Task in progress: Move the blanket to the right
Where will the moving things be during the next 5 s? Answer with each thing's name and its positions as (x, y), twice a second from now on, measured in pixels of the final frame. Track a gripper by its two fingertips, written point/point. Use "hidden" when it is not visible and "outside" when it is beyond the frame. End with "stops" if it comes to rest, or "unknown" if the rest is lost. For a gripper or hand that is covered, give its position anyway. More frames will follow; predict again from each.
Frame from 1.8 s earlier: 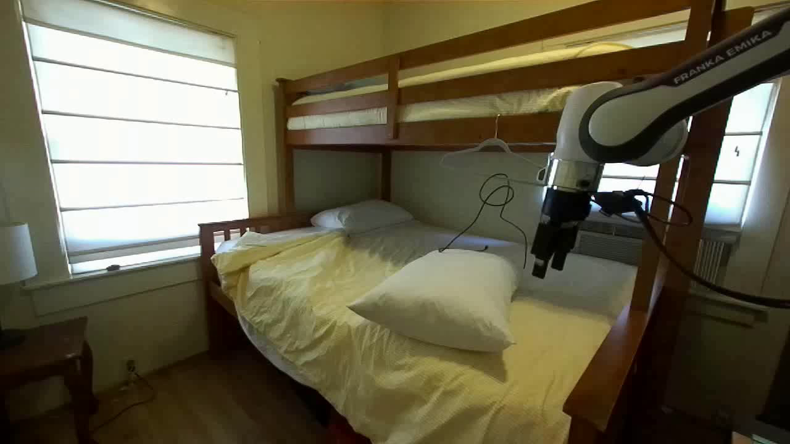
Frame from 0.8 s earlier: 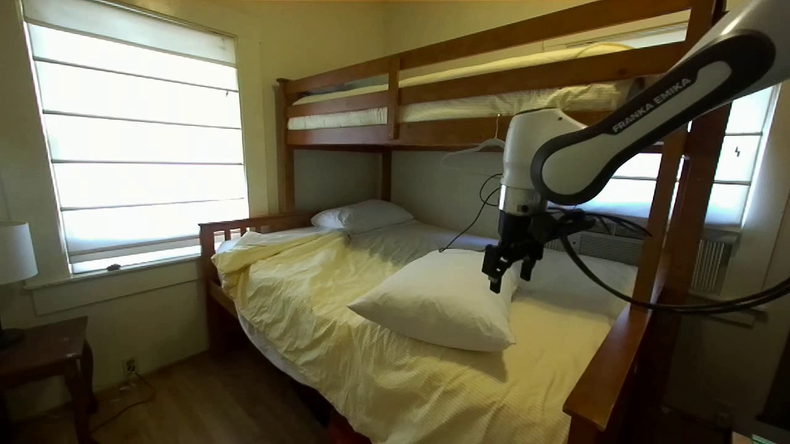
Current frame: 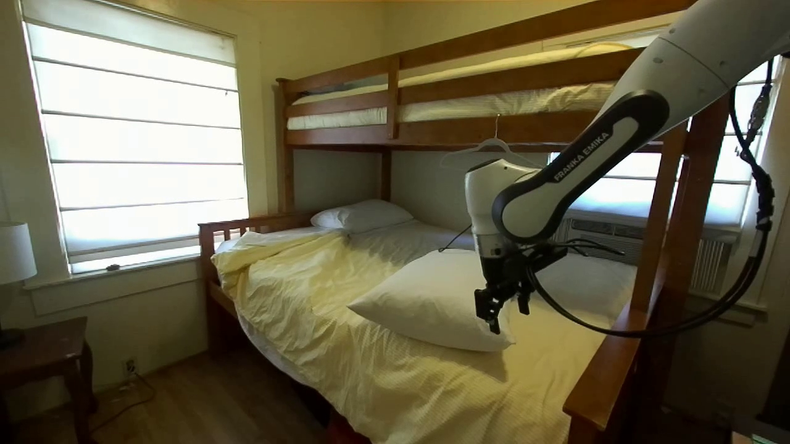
gripper: (523, 313)/(496, 330) (524, 336)/(509, 361) (519, 361)/(510, 389) (499, 372)/(485, 403) (493, 378)/(478, 411) (493, 386)/(483, 409) (489, 391)/(486, 397) (488, 389)/(487, 390) (496, 361)/(494, 362) (525, 314)/(523, 314) (523, 318)/(521, 318)

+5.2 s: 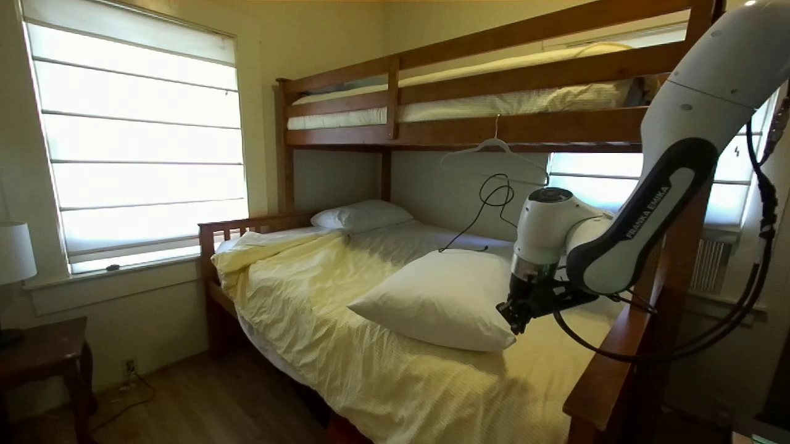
gripper: (518, 329)/(514, 331) (498, 340)/(479, 351) (501, 340)/(478, 363) (492, 328)/(471, 353) (467, 339)/(450, 368) (457, 353)/(446, 388) (445, 372)/(435, 406) (437, 376)/(429, 400) (421, 376)/(418, 383) (405, 367)/(405, 368) (419, 365)/(413, 382)

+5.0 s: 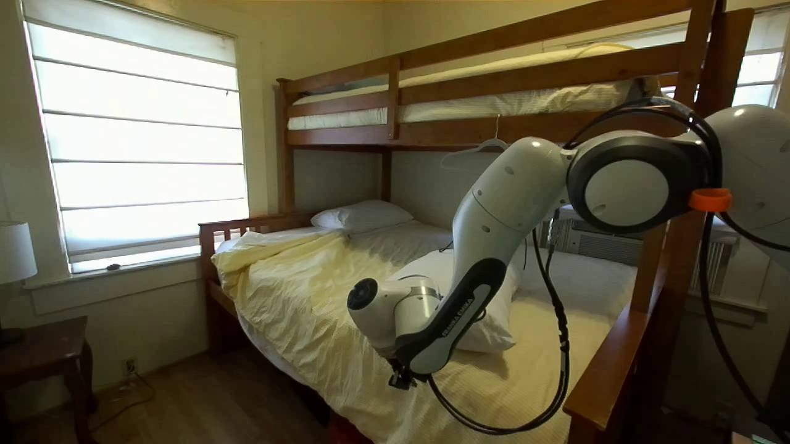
yellow blanket: (401, 348) (401, 348) (401, 348) (401, 348) (401, 348) (401, 348) (402, 348) (405, 346) (407, 344) (410, 338) (411, 332)
gripper: (419, 365)/(413, 382) (441, 367)/(427, 401) (446, 364)/(431, 396) (460, 366)/(444, 396) (458, 371)/(448, 388) (452, 375)/(451, 378) (454, 372)/(452, 374) (468, 362)/(466, 363) (472, 355)/(470, 356) (489, 338)/(486, 339) (509, 327)/(507, 327)

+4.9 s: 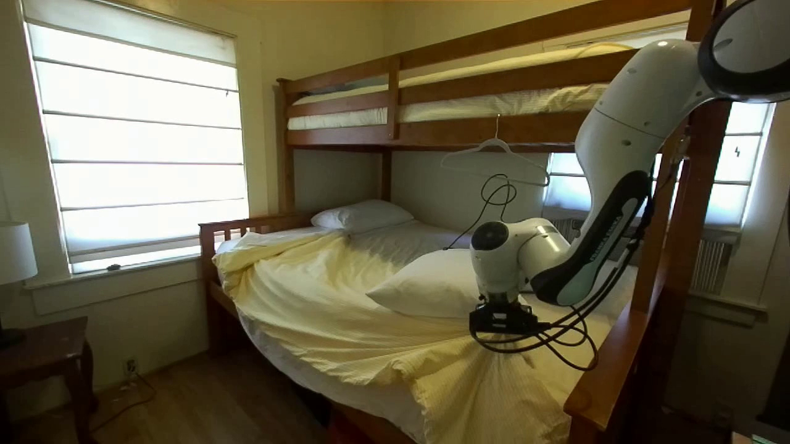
white pillow: (456, 289) (461, 286) (467, 283) (474, 280) (476, 289) stops
gripper: (506, 328)/(504, 328) (525, 323)/(522, 322) (523, 316)/(521, 315) (542, 306)/(540, 304) (576, 303)/(574, 301) (598, 298)/(597, 297) (628, 284)/(617, 274) (585, 280)/(559, 260) (584, 291)/(555, 271) (554, 282)/(532, 259) (515, 261)/(501, 236)

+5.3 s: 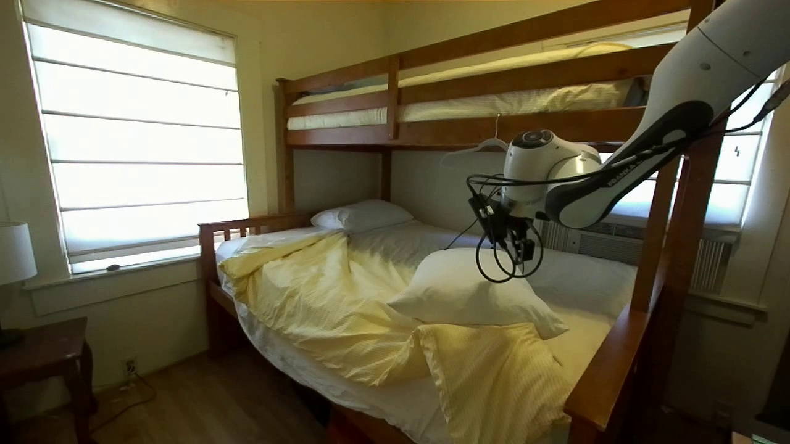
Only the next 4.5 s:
white pillow: (474, 292) (474, 292) (474, 292) (474, 292) (474, 292) (474, 292) (474, 292) (475, 291) (478, 282) (484, 254)
gripper: (517, 262)/(503, 238) (495, 263)/(484, 239) (466, 268)/(458, 245) (448, 291)/(440, 268) (445, 307)/(436, 283) (435, 296)/(431, 279) (434, 292)/(433, 287) (434, 290)/(434, 288) (437, 260)/(437, 258) (455, 210)/(455, 209)

